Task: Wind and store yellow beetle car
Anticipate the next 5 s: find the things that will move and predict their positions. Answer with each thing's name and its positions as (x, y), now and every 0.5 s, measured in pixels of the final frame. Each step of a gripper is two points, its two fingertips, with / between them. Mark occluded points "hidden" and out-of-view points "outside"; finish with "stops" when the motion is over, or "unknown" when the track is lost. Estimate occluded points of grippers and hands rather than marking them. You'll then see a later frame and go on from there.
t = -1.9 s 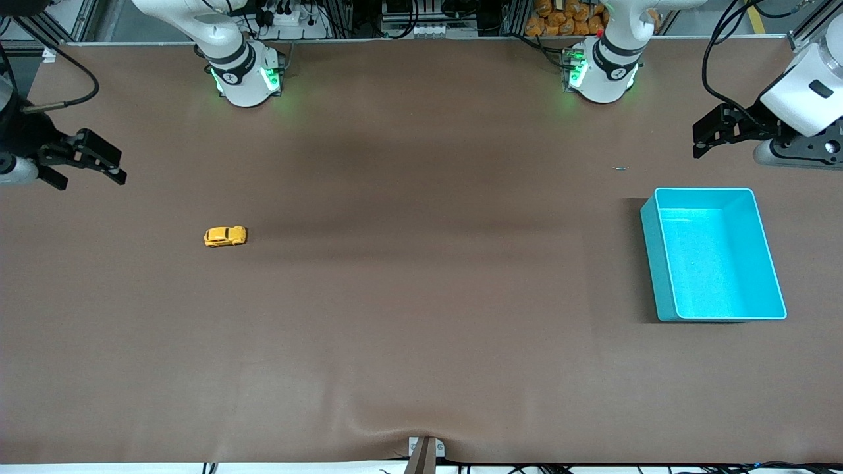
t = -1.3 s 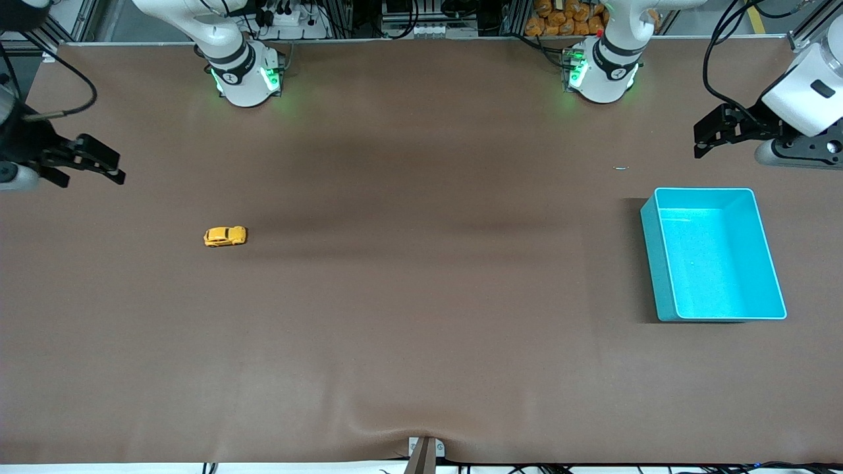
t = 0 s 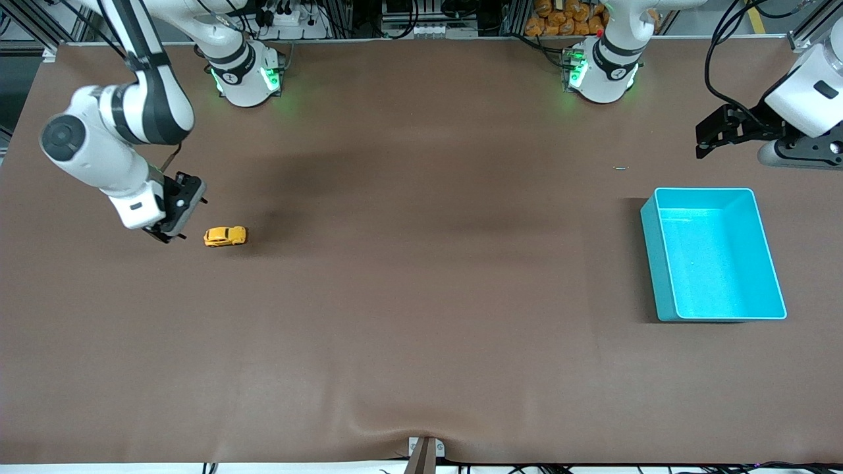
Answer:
yellow beetle toy car: (225, 236) (225, 236) (225, 236) (226, 235) (227, 234) (223, 235) (210, 236) (195, 236) (181, 237) (178, 236) (237, 239)
robot's left gripper: (700, 154)/(759, 159) (700, 154)/(759, 159) (701, 155)/(759, 159) (701, 155)/(759, 159) (701, 155)/(759, 159) (701, 155)/(760, 159) (701, 155)/(760, 159) (695, 159)/(752, 164) (664, 172)/(712, 161) (628, 173)/(671, 156) (604, 184)/(642, 162)
robot's right gripper: (182, 236)/(202, 203) (200, 244)/(210, 211) (210, 248)/(217, 218) (220, 245)/(224, 222) (223, 242)/(225, 227) (219, 243)/(221, 228) (206, 244)/(208, 229) (188, 244)/(190, 229) (176, 244)/(179, 229) (159, 246)/(163, 219) (128, 255)/(131, 220)

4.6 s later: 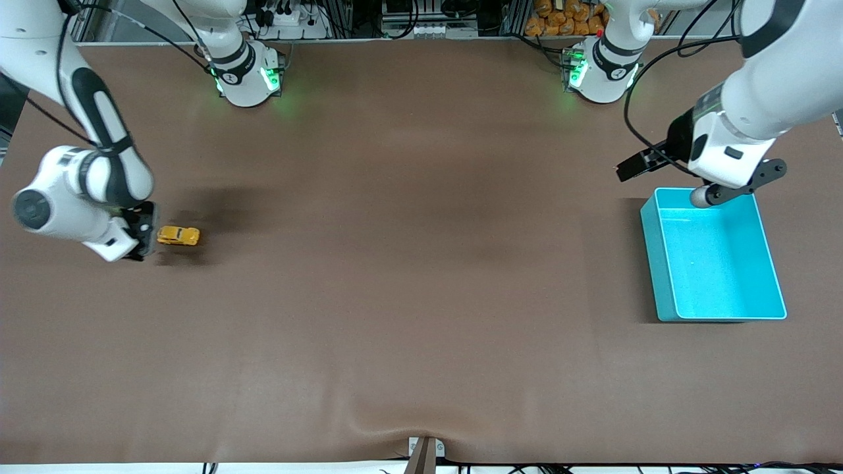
yellow beetle toy car: (178, 236) (254, 240) (395, 243) (473, 242) (537, 239) (560, 238) (560, 238) (560, 238) (560, 238) (565, 240) (604, 247)
robot's left gripper: (623, 175)/(665, 157) (603, 186)/(639, 164) (596, 195)/(630, 171) (579, 206)/(607, 178) (571, 218)/(589, 184) (567, 223)/(570, 188) (566, 231)/(561, 198) (561, 246)/(555, 215) (558, 248)/(554, 220) (559, 248)/(557, 233) (586, 254)/(588, 237)
robot's right gripper: (151, 249)/(155, 219) (126, 256)/(129, 220) (120, 270)/(126, 232) (110, 290)/(125, 249) (102, 287)/(124, 245) (99, 282)/(131, 241) (71, 264)/(113, 228) (50, 243)/(98, 212) (28, 233)/(81, 206) (23, 223)/(79, 207) (44, 221)/(99, 214)

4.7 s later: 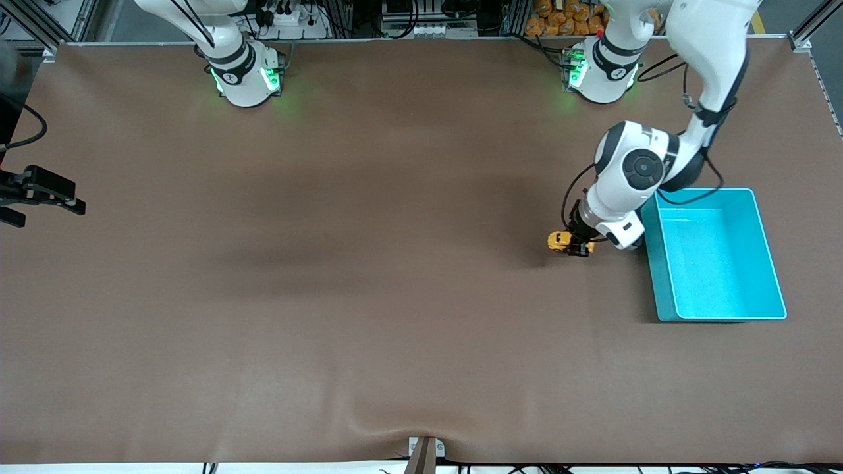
yellow beetle toy car: (570, 242) (634, 251) (689, 254) (737, 253) (722, 256) (707, 259) stops
robot's left gripper: (568, 250)/(568, 234) (618, 259)/(622, 241) (691, 262)/(701, 246) (725, 252)/(742, 245) (709, 251)/(727, 248) (695, 256)/(712, 254) (687, 265)/(723, 263) (709, 248)/(757, 248) (710, 203)/(761, 203) (719, 178)/(775, 179) (717, 174)/(773, 176)
robot's right gripper: (27, 221)/(82, 210) (46, 221)/(101, 217) (44, 224)/(99, 220) (44, 226)/(99, 221) (45, 214)/(99, 210) (39, 183)/(94, 178) (39, 181)/(94, 177) (33, 177)/(89, 173) (26, 176)/(82, 173) stops

